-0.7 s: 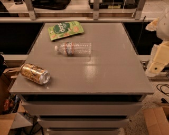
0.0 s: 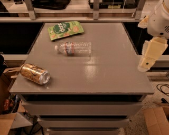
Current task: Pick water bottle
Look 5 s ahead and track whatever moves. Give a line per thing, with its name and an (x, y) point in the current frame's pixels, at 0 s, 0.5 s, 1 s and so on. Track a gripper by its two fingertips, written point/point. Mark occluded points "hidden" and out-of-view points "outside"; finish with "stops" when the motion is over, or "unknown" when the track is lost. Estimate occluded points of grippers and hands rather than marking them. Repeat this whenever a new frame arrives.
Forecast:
clear plastic water bottle: (74, 49) (74, 49) (74, 49) (74, 49) (74, 49) (74, 49) (74, 49) (74, 49) (77, 51) (80, 53) (80, 52)
robot gripper: (142, 70)/(139, 26) (126, 64)/(122, 23) (111, 57)/(105, 21) (99, 58)/(93, 23) (87, 59)/(82, 25) (77, 61)/(72, 29) (73, 64)/(66, 35) (74, 66)/(65, 40) (74, 66)/(66, 46) (74, 65)/(68, 51) (74, 63)/(69, 52)

